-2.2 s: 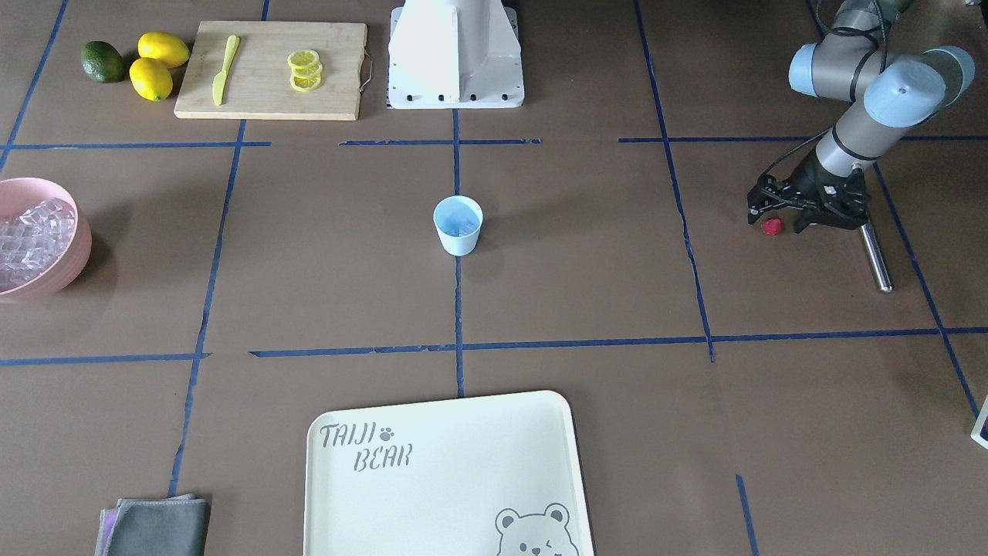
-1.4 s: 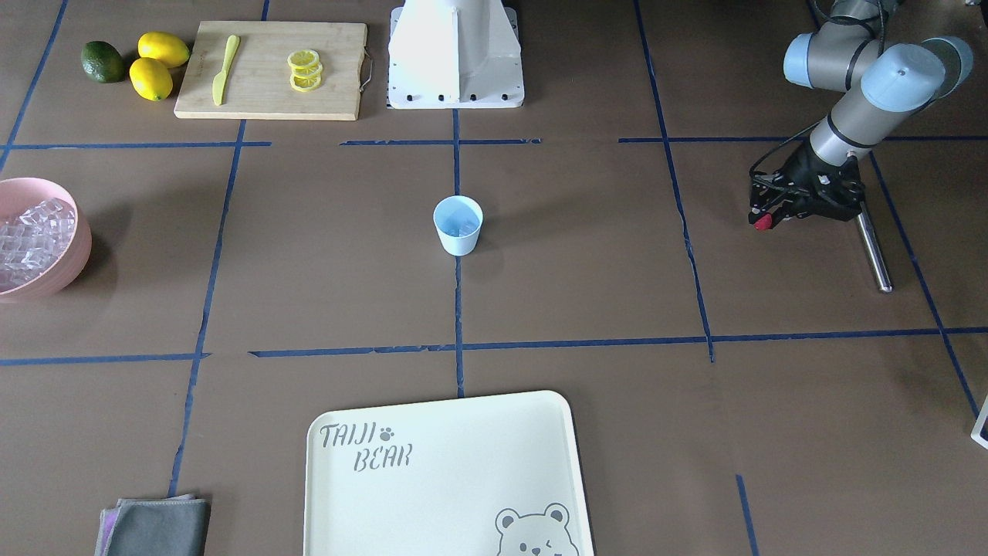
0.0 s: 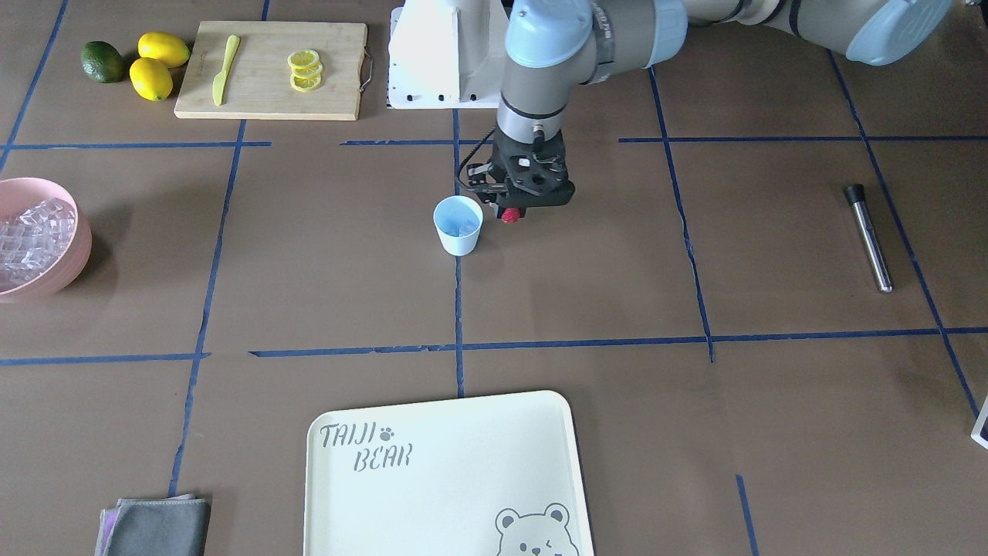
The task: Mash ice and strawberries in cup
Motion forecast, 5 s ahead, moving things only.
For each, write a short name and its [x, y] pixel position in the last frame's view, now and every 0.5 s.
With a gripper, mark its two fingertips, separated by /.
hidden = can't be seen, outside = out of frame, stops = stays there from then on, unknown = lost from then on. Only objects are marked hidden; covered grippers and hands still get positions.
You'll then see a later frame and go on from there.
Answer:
red strawberry: [509, 215] [487, 218] [464, 221] [452, 222] stops
robot's left gripper: [516, 214]/[497, 216] [470, 203]/[451, 204] [466, 198]/[427, 199] [499, 203]/[443, 205] [618, 200]/[559, 193] [798, 200]/[735, 184] [976, 195]/[911, 176] outside/[973, 188] outside/[970, 228] [958, 249]/[909, 243] [923, 252]/[874, 247]

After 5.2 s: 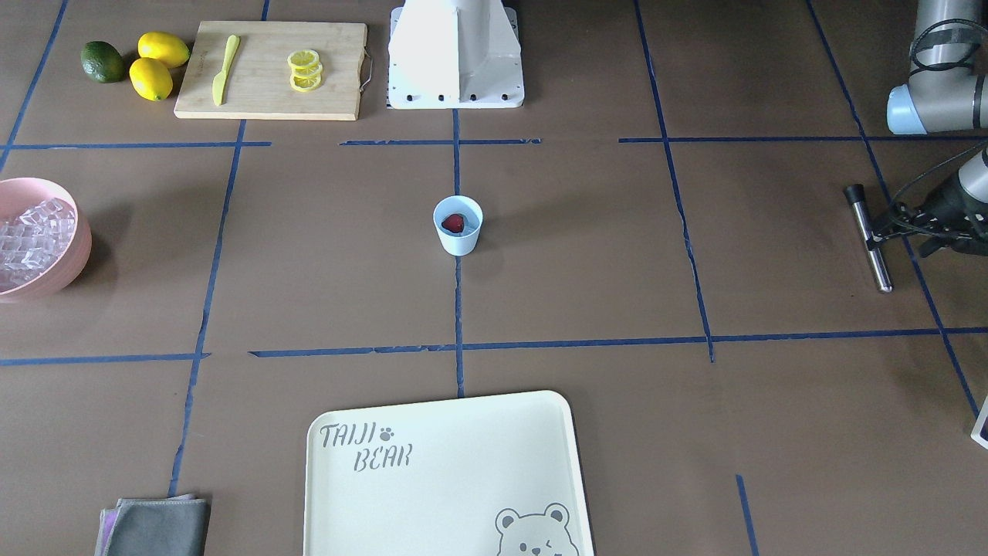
steel muddler with black tip: [869, 238] [869, 238] [869, 238] [867, 240] [859, 247] [824, 248] [719, 228] [614, 208] [537, 188] [492, 169] [458, 158]
robot's left gripper: [916, 253]/[868, 247] [903, 255]/[856, 248] [899, 256]/[851, 249] [888, 261]/[853, 255] [870, 266]/[855, 263] [846, 284]/[829, 278] [776, 288]/[759, 274] [635, 244]/[621, 224] [517, 192]/[505, 172] [477, 167]/[464, 149] [449, 160]/[438, 144]

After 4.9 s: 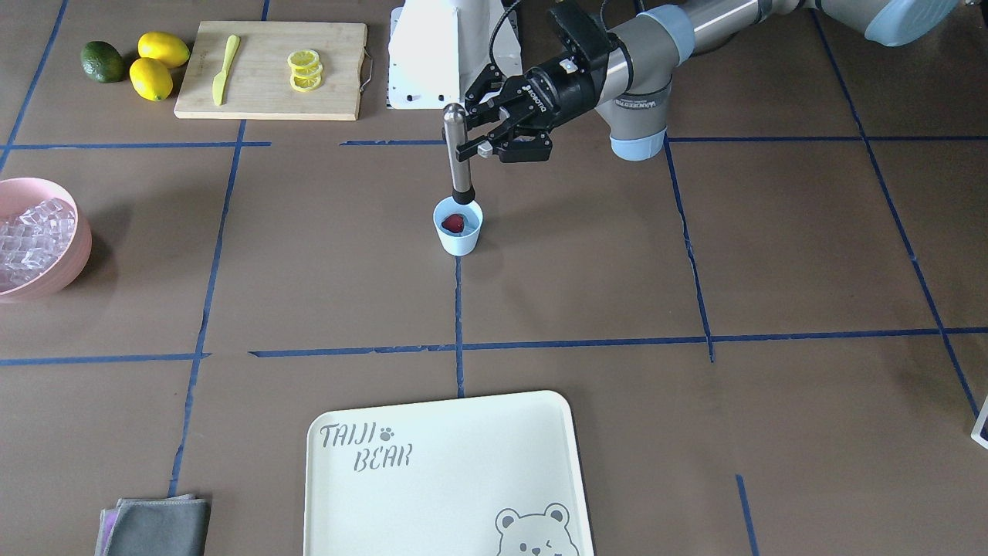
steel muddler with black tip: [459, 154] [456, 167] [454, 175] [452, 183] [451, 186] [452, 180] [453, 174] [481, 184] [527, 206] [586, 226] [679, 240]
robot's left gripper: [454, 158]/[442, 141] [449, 167]/[439, 152] [444, 179]/[435, 164] [443, 188]/[433, 174] [444, 191]/[434, 177] [434, 167]/[424, 153] [441, 159]/[430, 144] [463, 193]/[450, 179] [498, 215]/[484, 203] [564, 246]/[550, 236] [664, 269]/[648, 259]

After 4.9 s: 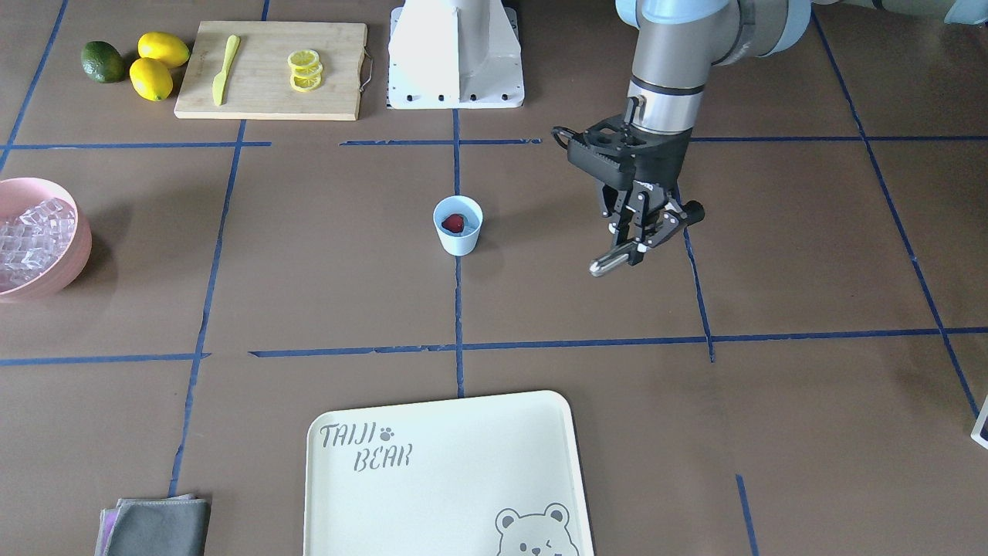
steel muddler with black tip: [647, 239] [774, 242] [896, 244] [904, 242] [910, 239] [892, 240] [873, 241] [860, 241] stops
robot's left gripper: [631, 264]/[616, 254] [773, 275]/[753, 267] [905, 254]/[883, 250] [927, 241]/[907, 240] [923, 263]/[906, 265] [890, 262]/[873, 263] [880, 259]/[857, 260] [893, 252]/[841, 251] [968, 239]/[910, 231] outside outside

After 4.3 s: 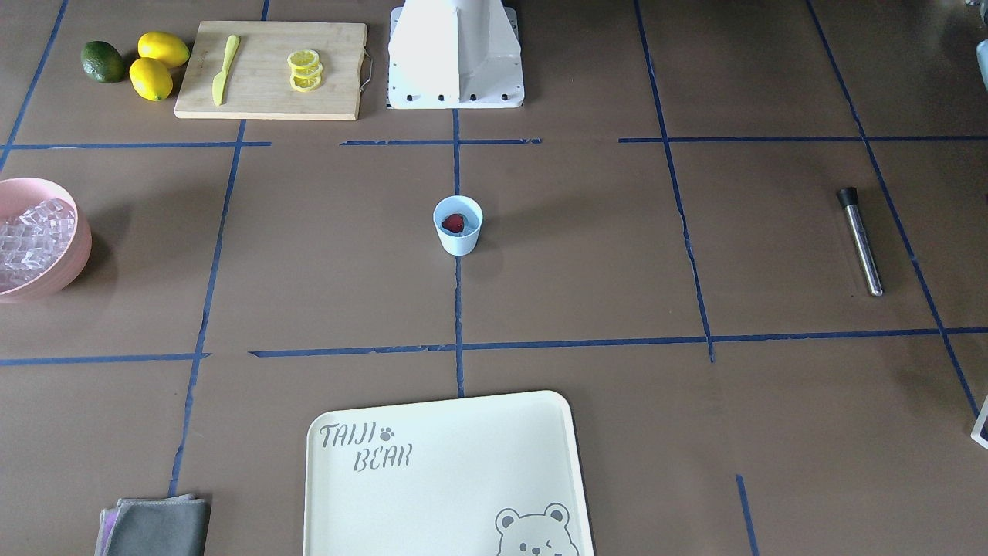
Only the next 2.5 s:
robot's left gripper: outside/[985, 203] outside stops

